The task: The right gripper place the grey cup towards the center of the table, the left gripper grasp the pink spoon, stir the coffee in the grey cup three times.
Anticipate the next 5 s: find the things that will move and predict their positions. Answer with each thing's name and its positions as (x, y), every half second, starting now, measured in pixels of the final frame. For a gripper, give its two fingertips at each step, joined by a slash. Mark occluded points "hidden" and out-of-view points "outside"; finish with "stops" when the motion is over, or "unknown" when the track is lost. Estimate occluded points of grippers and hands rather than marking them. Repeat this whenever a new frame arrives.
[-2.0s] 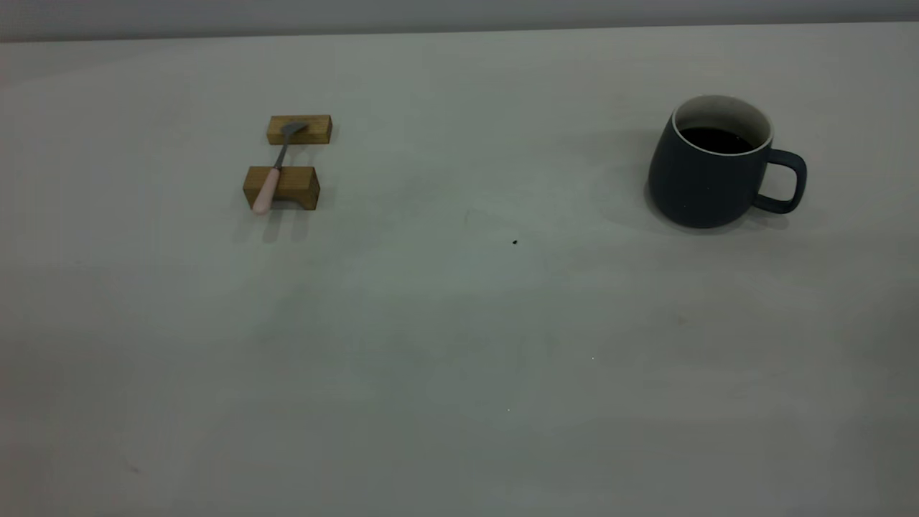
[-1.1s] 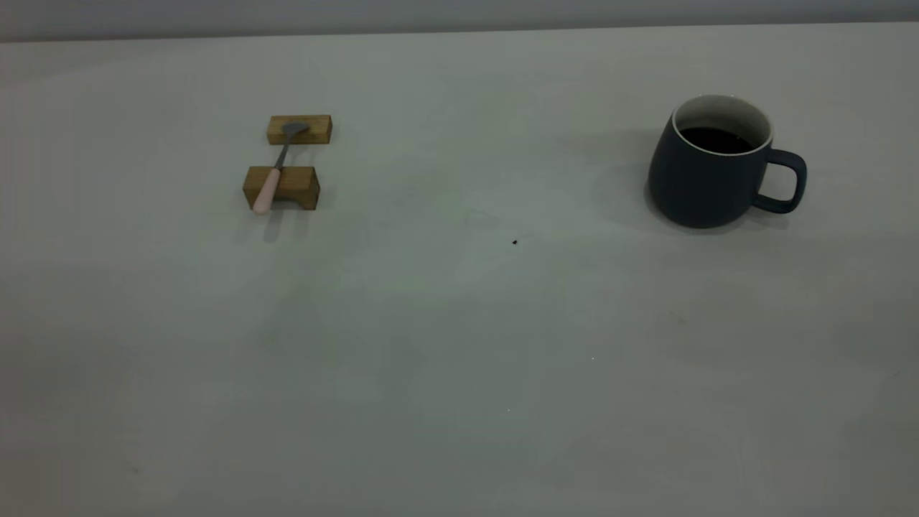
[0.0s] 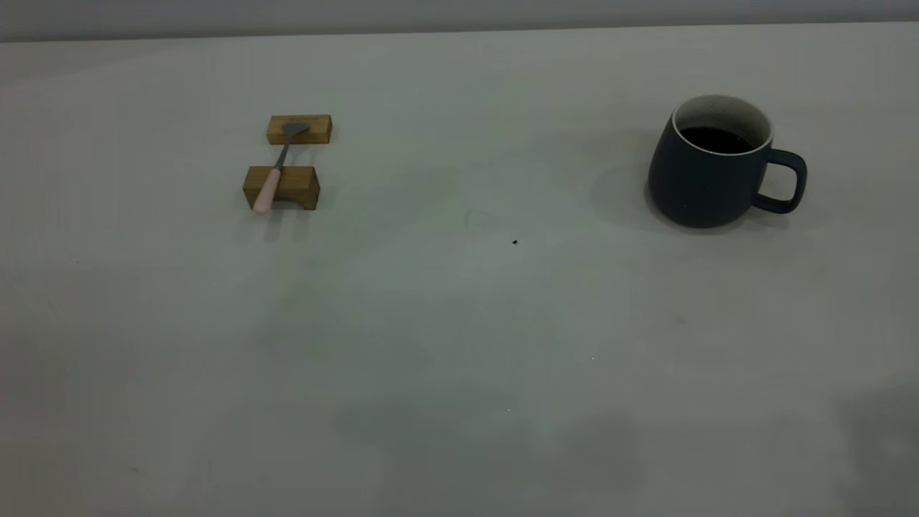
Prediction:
grey cup: (718, 162) (718, 162) (715, 162) (700, 163) (686, 163) (664, 166) (607, 175) (551, 184) (517, 190) stops
robot's right gripper: outside outside (825, 183)/(858, 140) (789, 181)/(817, 139) (778, 191)/(793, 165) (703, 198)/(708, 186) (584, 213)/(590, 200) (557, 223)/(578, 191) (568, 46)/(625, 1) outside outside

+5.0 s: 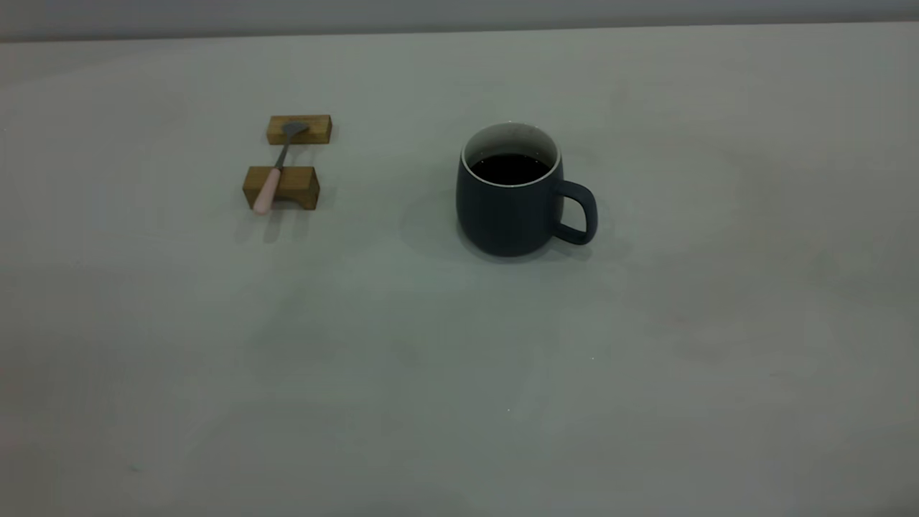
pink spoon: (277, 168) (277, 168) (277, 168) (277, 168) (277, 168) (277, 168) (277, 168) (277, 168) (277, 168) (278, 131) (319, 23)
robot's left gripper: outside outside outside outside outside outside outside (159, 151)/(234, 152) (237, 209)/(297, 212) (260, 214)/(277, 213) (346, 58)/(361, 45)

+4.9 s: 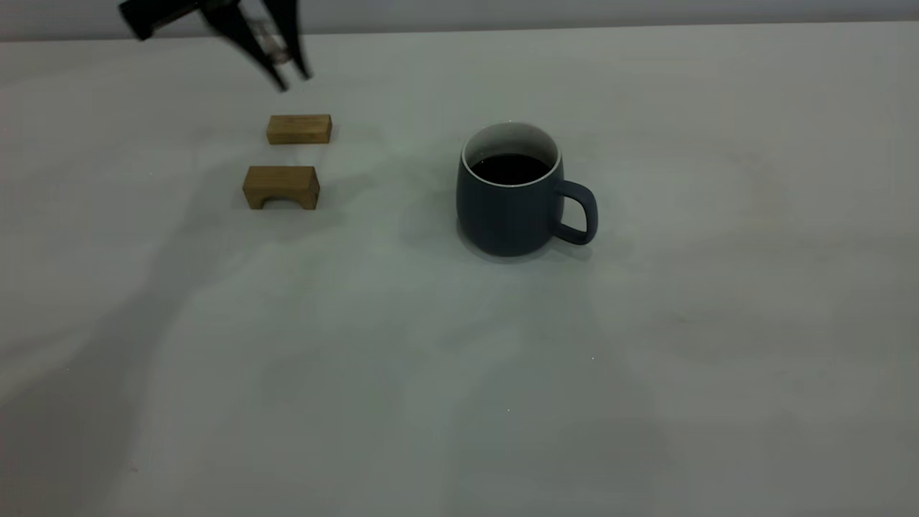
pink spoon: (280, 26) (439, 18) (503, 105) (535, 134) (527, 145) (528, 137) (536, 142) (513, 149) (532, 163) (511, 163) (507, 166)
robot's left gripper: (291, 83)/(308, 73) outside (578, 26)/(579, 15) (584, 83)/(584, 70) (598, 106)/(597, 96) (572, 86)/(573, 73) (588, 97)/(588, 87) (554, 106)/(555, 95) (600, 104)/(601, 93) (559, 122)/(561, 114) (550, 100)/(552, 90)

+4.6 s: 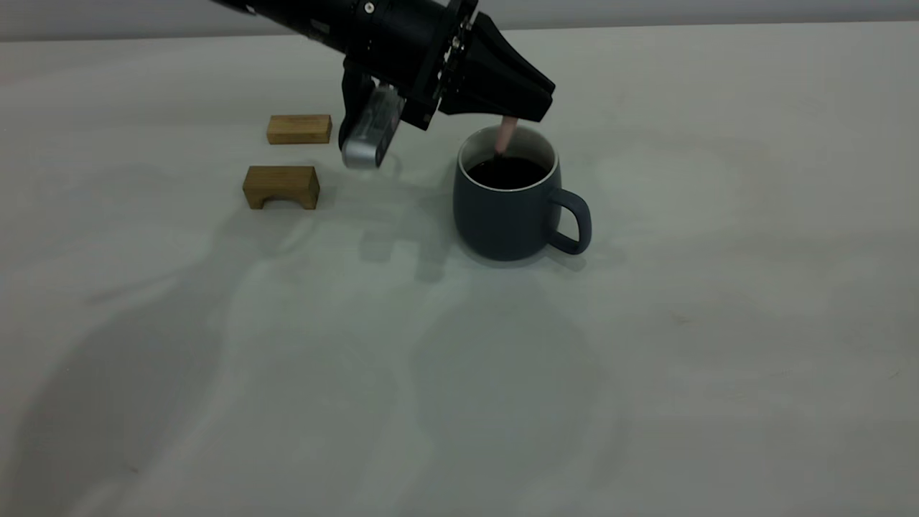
pink spoon: (498, 161) (511, 169) (523, 176) stops
robot's left gripper: (550, 111)/(553, 103) (561, 108)/(563, 97) (580, 161)/(592, 128) (433, 97)/(474, 70) outside outside outside outside outside outside outside

